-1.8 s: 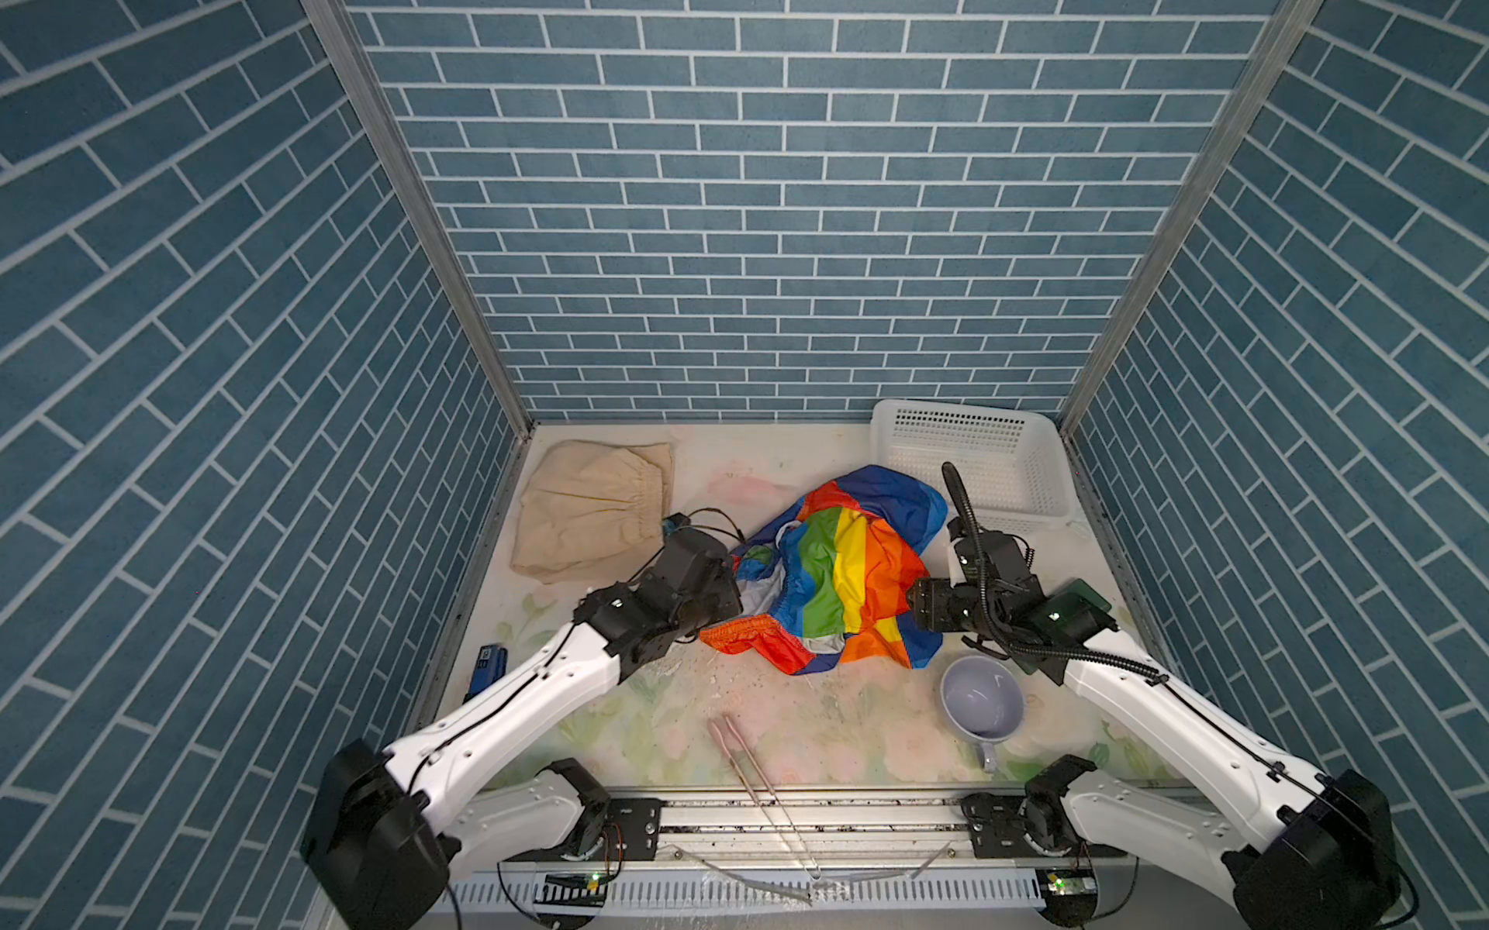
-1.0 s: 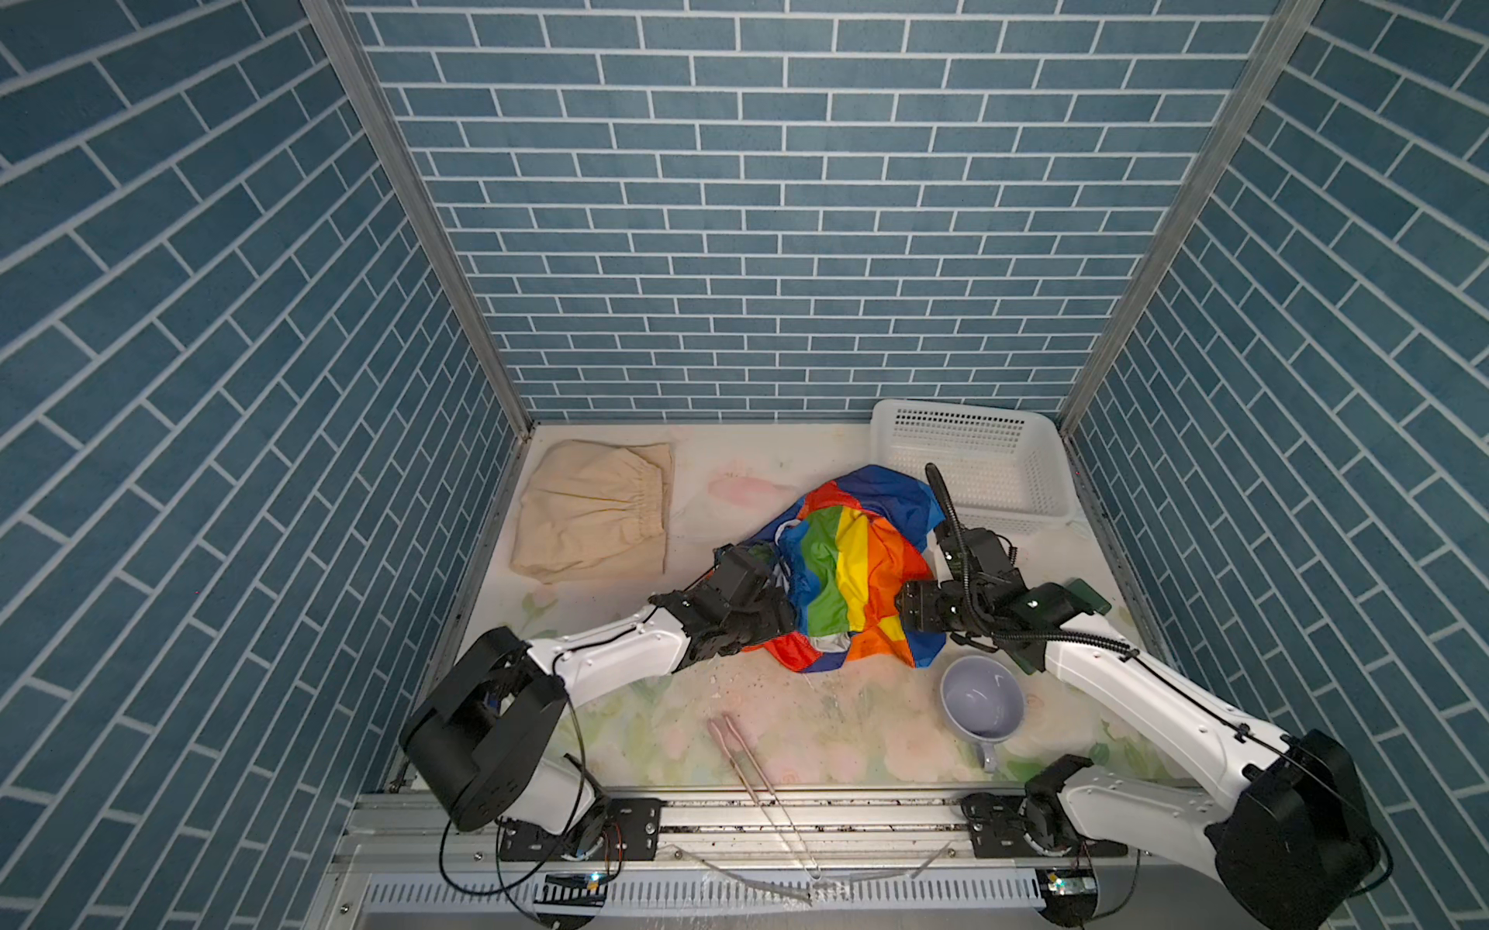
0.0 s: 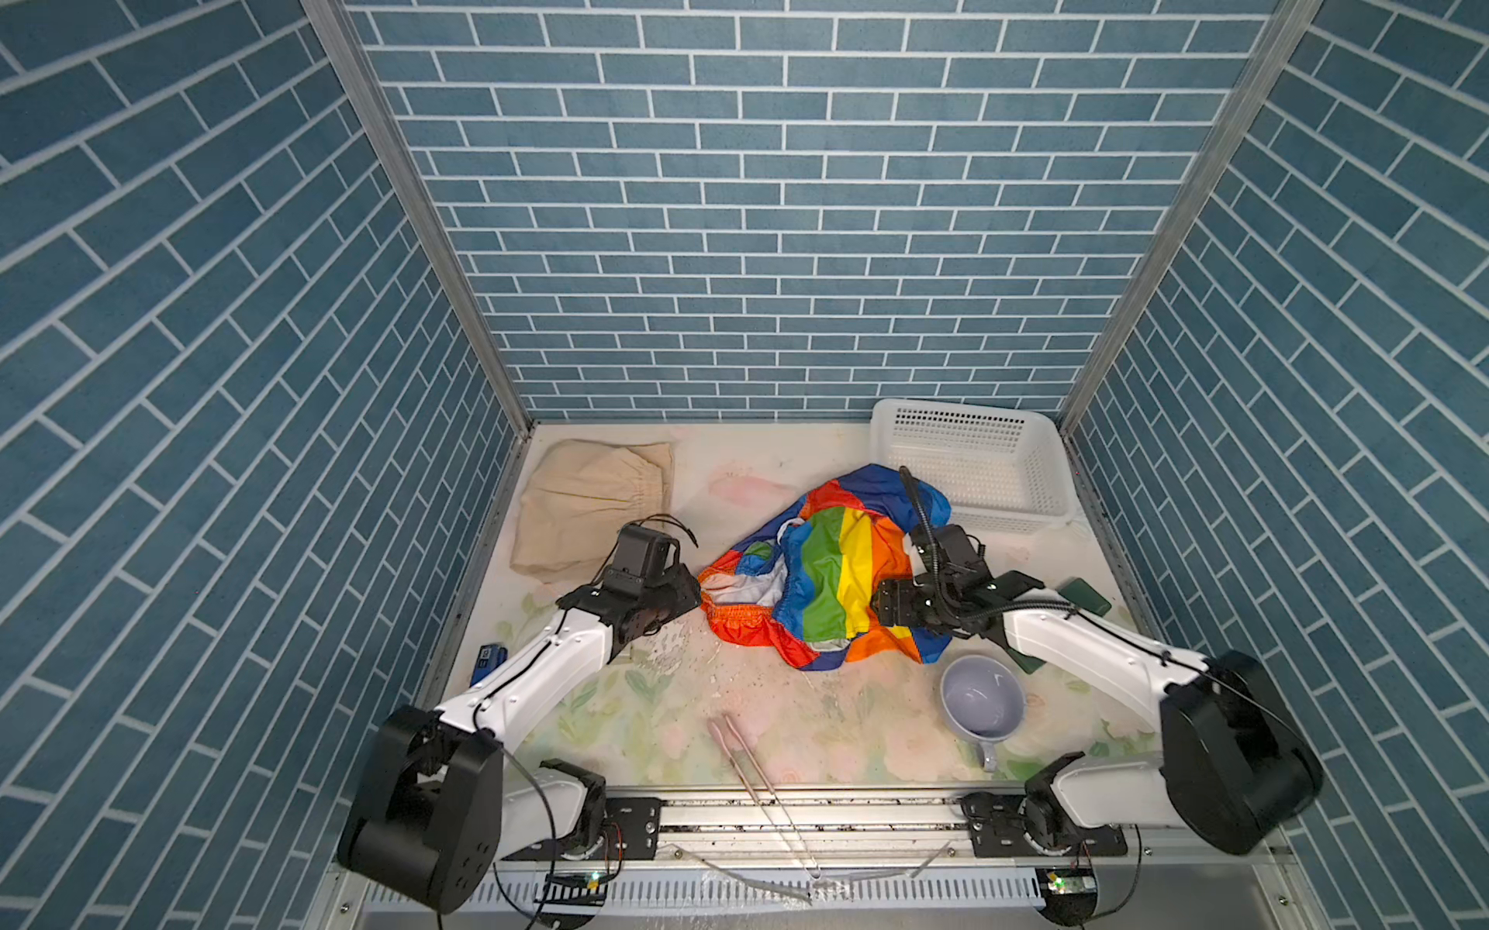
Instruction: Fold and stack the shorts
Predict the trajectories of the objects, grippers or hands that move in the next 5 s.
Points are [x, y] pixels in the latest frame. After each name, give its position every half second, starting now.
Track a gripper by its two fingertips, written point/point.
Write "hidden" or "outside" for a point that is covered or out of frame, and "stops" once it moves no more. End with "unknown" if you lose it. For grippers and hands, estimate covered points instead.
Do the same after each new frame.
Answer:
rainbow striped shorts: [835, 572] [813, 573] [821, 577] [828, 577] [827, 577] [825, 577] [804, 587] [772, 604] [754, 602] [760, 556] [754, 553]
robot's left gripper: [677, 595]/[699, 583] [684, 610]/[721, 587] [714, 599]/[749, 581] [731, 592]/[731, 592] [731, 598]/[768, 591] [745, 617]/[779, 610] [767, 590]/[769, 590] [712, 487]/[715, 487] [712, 474]/[714, 474] [709, 438]/[712, 438] [705, 431]/[708, 430]
robot's right gripper: [872, 604]/[916, 606] [793, 639]/[835, 630] [858, 595]/[905, 588] [884, 607]/[932, 604] [893, 603]/[942, 600] [901, 600]/[950, 599] [902, 602]/[953, 602] [884, 606]/[934, 604] [846, 630]/[887, 612] [817, 720]/[849, 690] [782, 717]/[817, 703]

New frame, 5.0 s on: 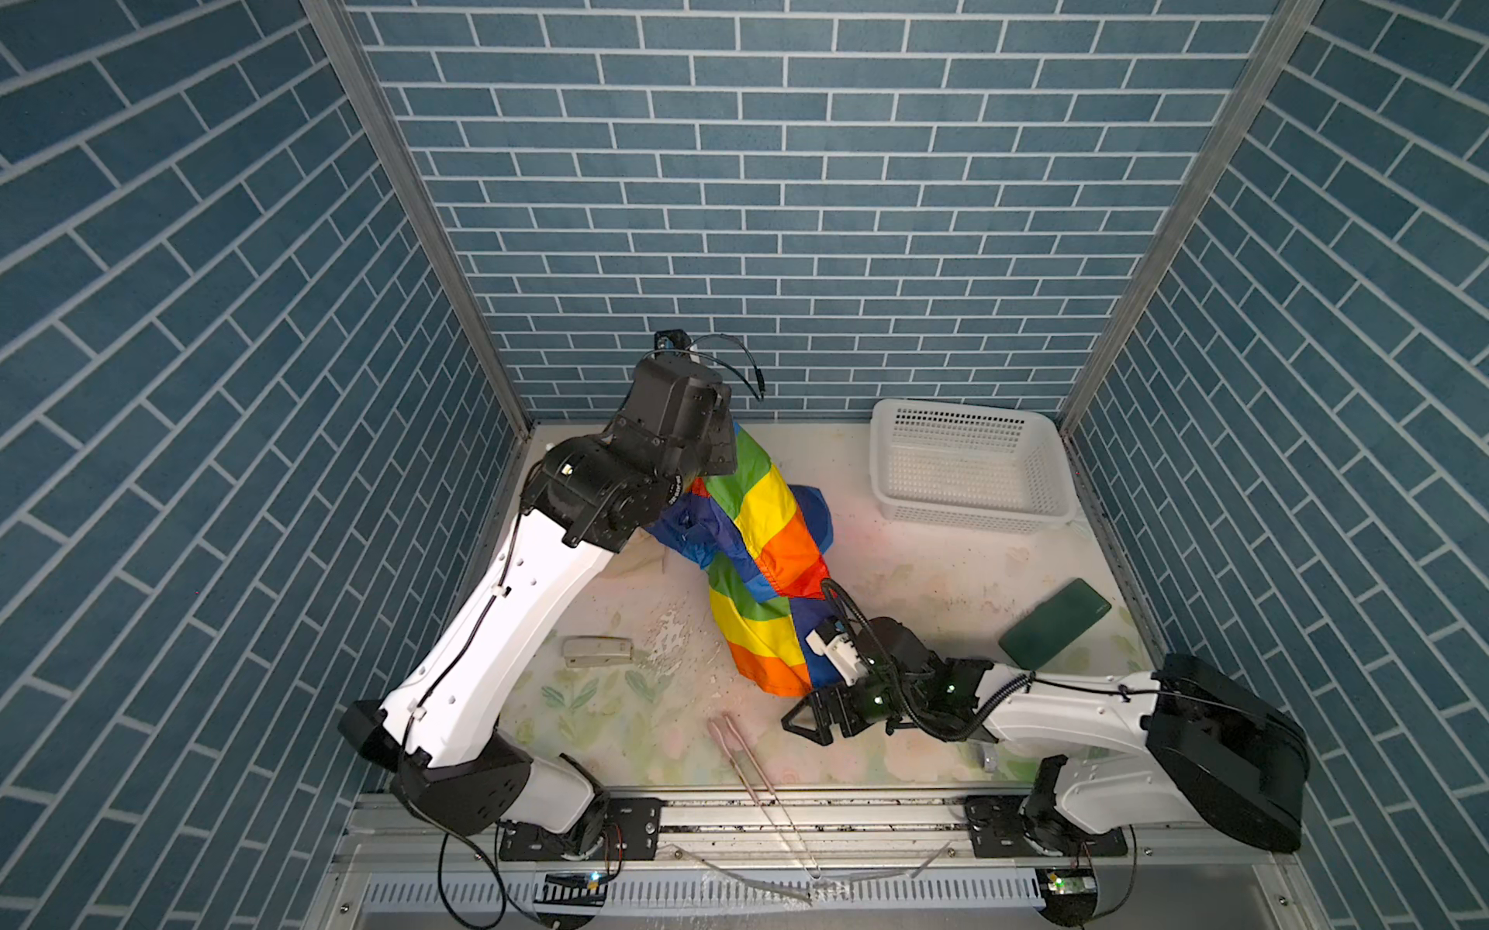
rainbow striped shorts: [754, 553] [752, 547] [757, 538] [768, 528] [779, 517] [782, 526] [784, 536] [786, 546] [782, 566] stops
robot's left gripper: [705, 431]/[707, 430] [705, 431]/[708, 431] [694, 430]/[697, 430] [637, 431]/[640, 430] [666, 421]/[668, 419] [659, 309]/[661, 308] [658, 497]/[659, 496] [655, 579]/[657, 578] [618, 608]/[642, 586] [603, 593]/[634, 569] [634, 564]/[670, 542]
robot's right gripper: [785, 722]/[821, 707] [789, 635]/[813, 630] [835, 595]/[835, 595] [943, 521]/[943, 521] [920, 472]/[920, 472] [970, 304]/[970, 304] [918, 529]/[918, 529] [931, 623]/[939, 631] [967, 587]/[969, 588] [883, 551]/[887, 551] [853, 501]/[854, 501]

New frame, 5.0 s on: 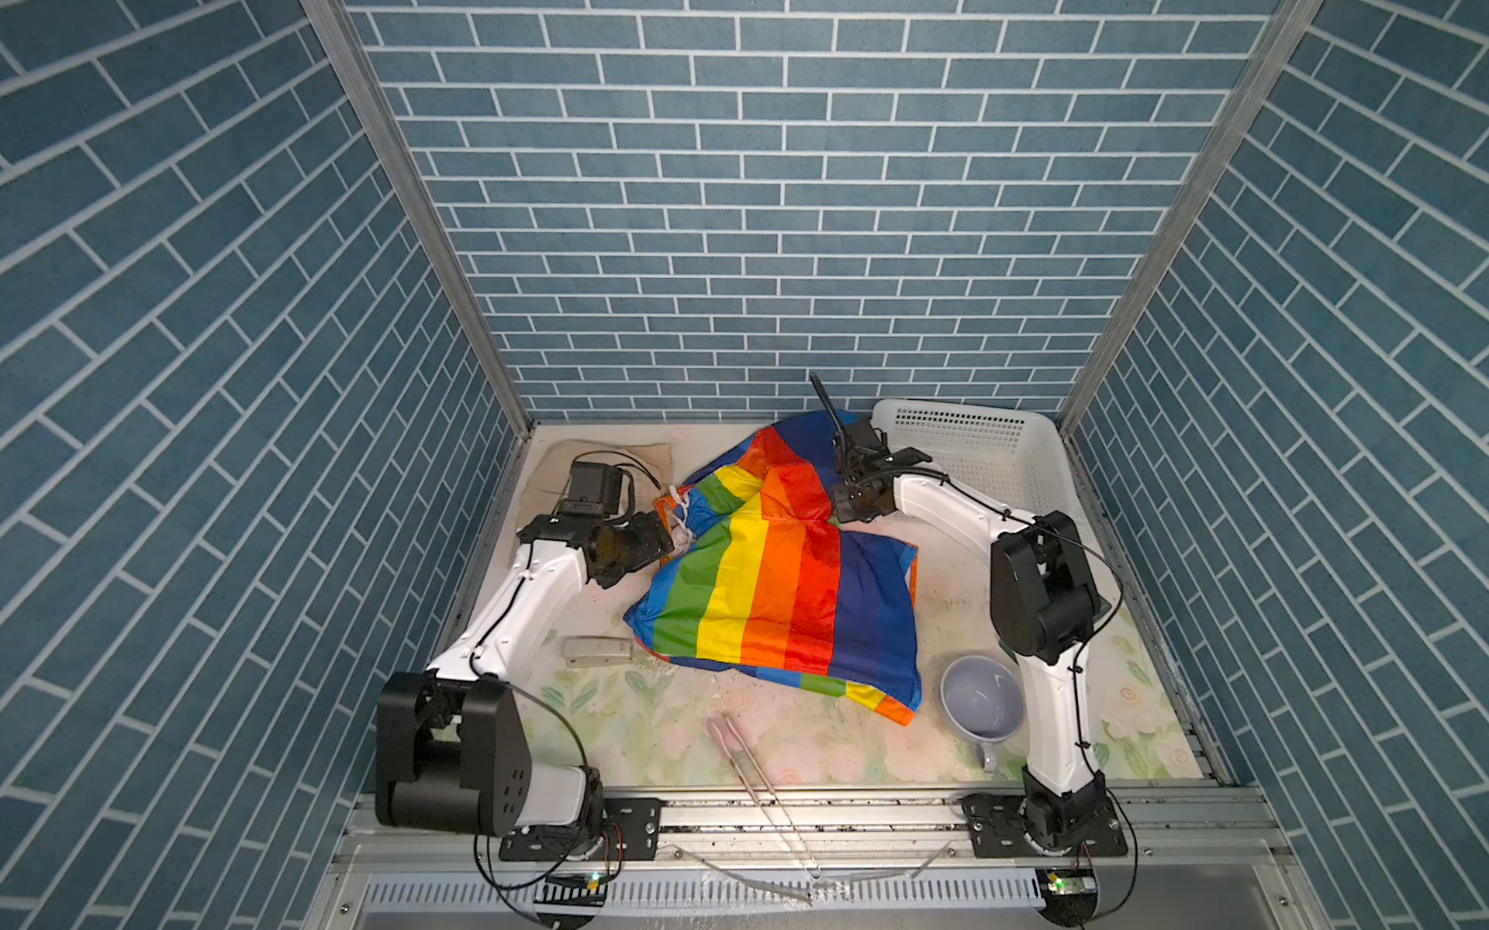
white plastic basket: [970, 460] [996, 455] stops
robot's left gripper: [635, 561]/[672, 539] [645, 542]/[684, 521] [647, 527]/[685, 507] [656, 525]/[693, 505] [680, 511]/[682, 509] [660, 481]/[661, 480] [616, 488]/[617, 487] [614, 494]/[645, 475] [647, 517]/[668, 503] [667, 506]/[678, 498] [663, 502]/[680, 489]
robot's right gripper: [856, 503]/[857, 503] [898, 496]/[900, 496] [853, 489]/[874, 492] [848, 499]/[872, 505] [865, 506]/[866, 506] [902, 493]/[903, 493] [887, 537]/[893, 536] [881, 509]/[893, 508] [880, 525]/[892, 524] [877, 535]/[889, 535] [878, 545]/[890, 544]

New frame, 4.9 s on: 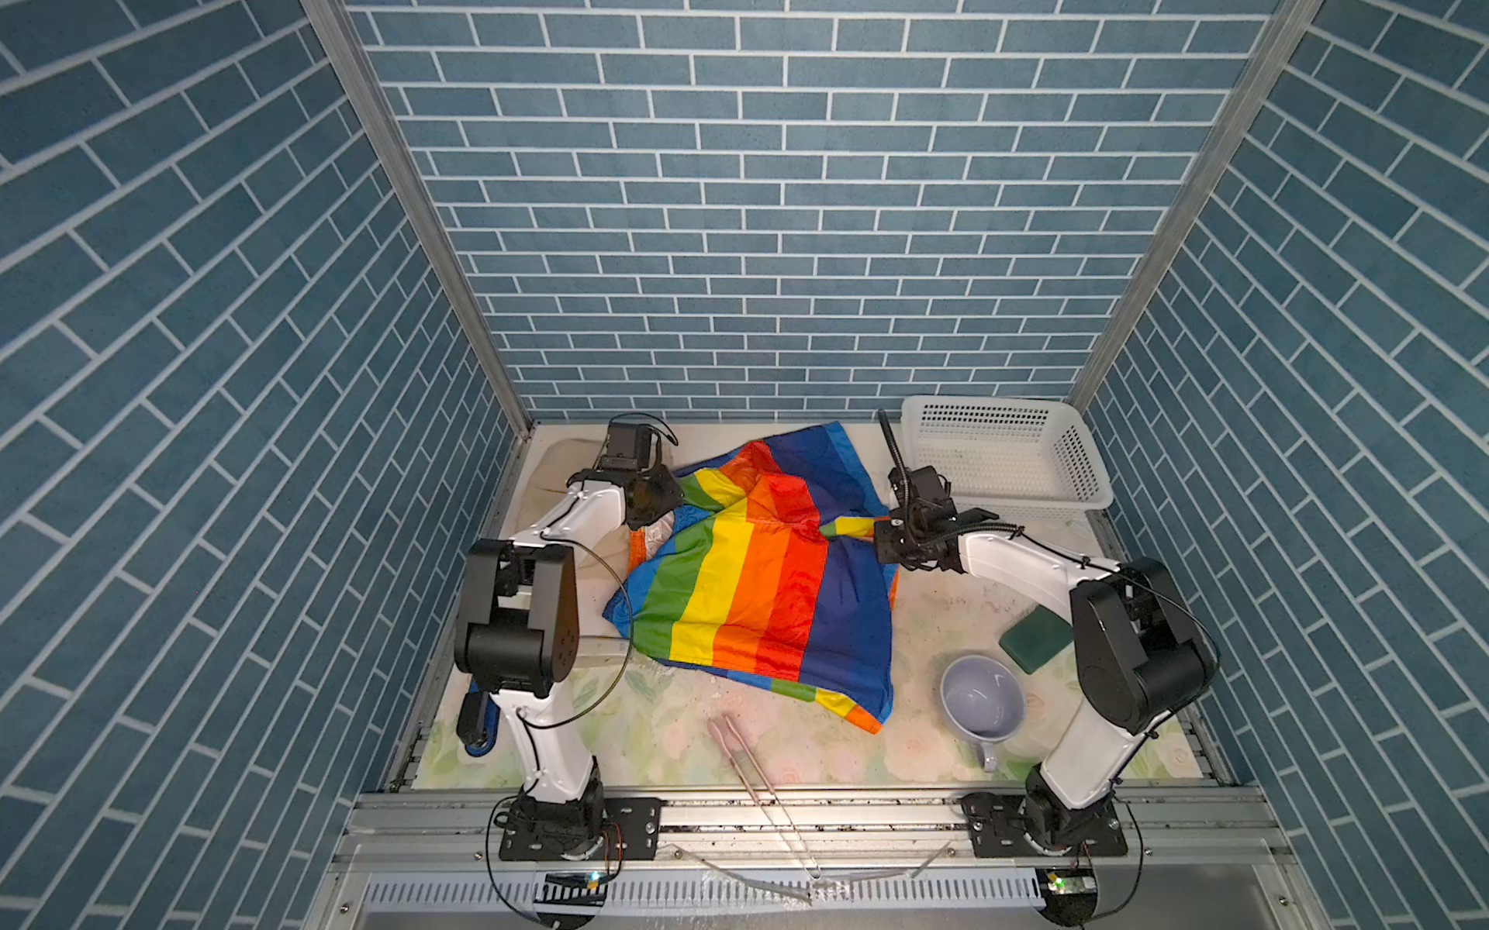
robot's left gripper: [666, 500]/[677, 492] [663, 512]/[681, 499] [661, 510]/[682, 495] [666, 509]/[686, 494] [688, 513]/[688, 513] [653, 461]/[654, 461] [605, 523]/[615, 519] [576, 513]/[611, 491] [593, 632]/[631, 606] [602, 650]/[638, 621] [607, 633]/[642, 605]
robot's right gripper: [878, 543]/[890, 542] [878, 545]/[890, 544] [878, 546]/[890, 545] [878, 550]/[891, 549] [878, 550]/[891, 549] [877, 555]/[890, 554] [874, 559]/[887, 558] [868, 563]/[889, 562] [867, 668]/[895, 664] [858, 698]/[887, 695] [856, 641]/[857, 641]

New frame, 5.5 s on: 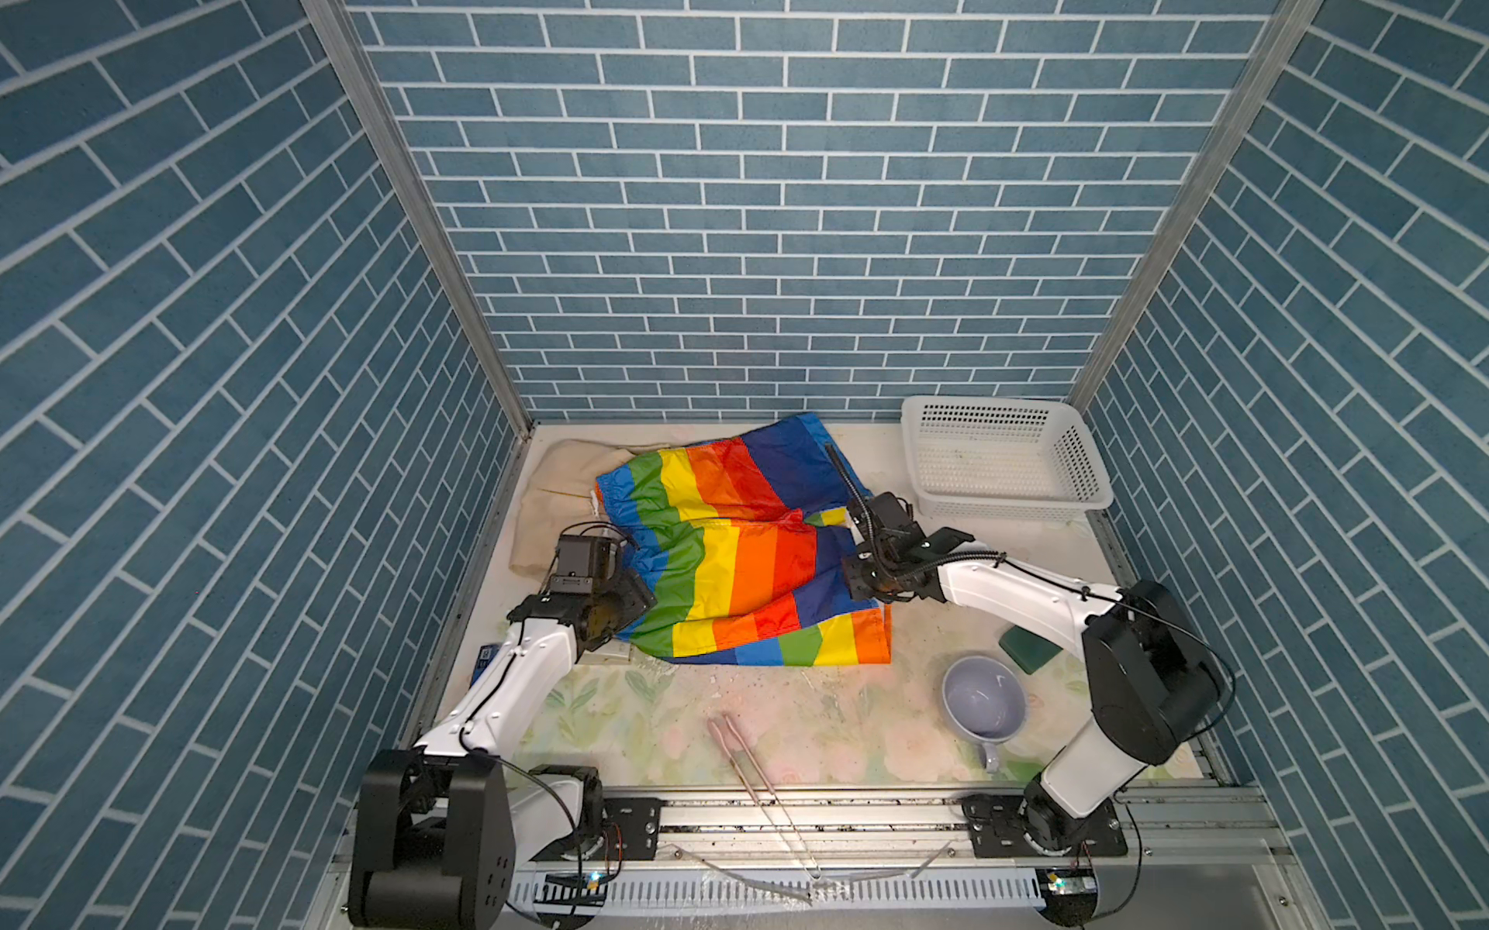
robot's left gripper: [615, 616]/[649, 589] [618, 618]/[652, 593] [619, 619]/[651, 594] [622, 612]/[651, 590] [620, 613]/[651, 591] [622, 571]/[655, 548] [674, 539]/[709, 522] [707, 562]/[740, 550] [698, 574]/[730, 563] stops
robot's right gripper: [843, 579]/[866, 573] [857, 648]/[884, 645] [869, 672]/[870, 672] [878, 637]/[879, 637] [894, 659]/[895, 659] [899, 638]/[900, 638] [922, 619]/[943, 615] [876, 539]/[893, 538] [844, 493]/[861, 491] [831, 480]/[853, 480] [830, 477]/[830, 477]

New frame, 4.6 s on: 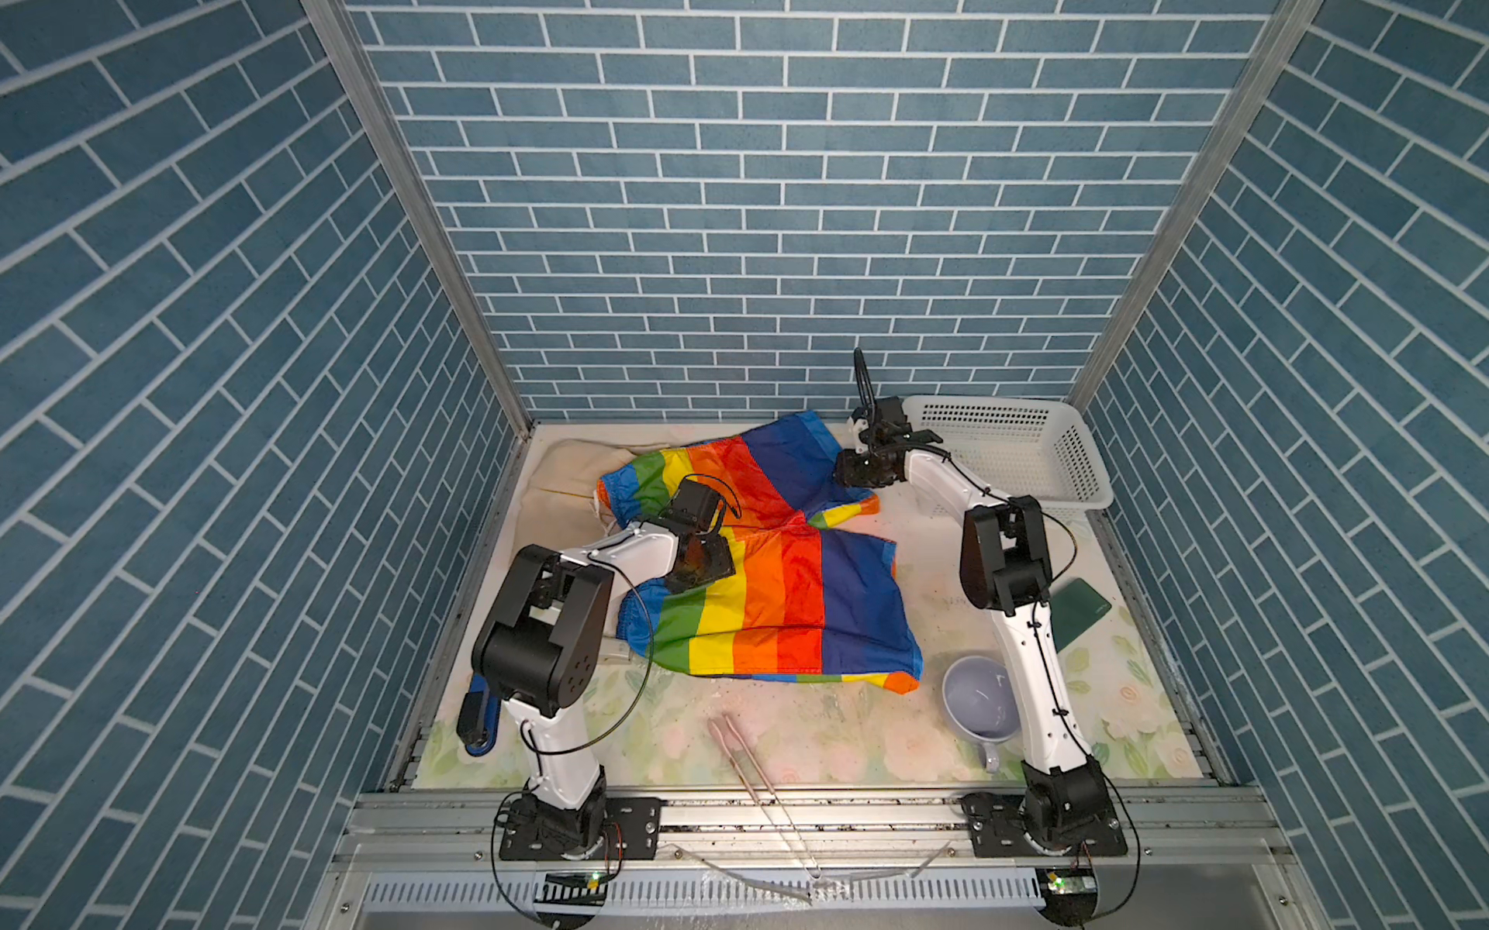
robot's left gripper: [696, 575]/[728, 564] [697, 575]/[728, 563] [696, 577]/[727, 566] [696, 579]/[727, 567] [696, 578]/[728, 567] [697, 578]/[728, 566] [696, 578]/[728, 566] [650, 559]/[687, 542] [600, 566]/[641, 539] [598, 506]/[636, 478] [615, 492]/[630, 481]
robot's right gripper: [829, 477]/[849, 478] [832, 475]/[833, 475] [835, 444]/[855, 445] [827, 474]/[849, 475] [819, 480]/[820, 480] [841, 457]/[842, 457] [842, 473]/[868, 473] [860, 518]/[888, 518] [862, 518]/[878, 519] [861, 518]/[879, 519] [842, 460]/[864, 462]

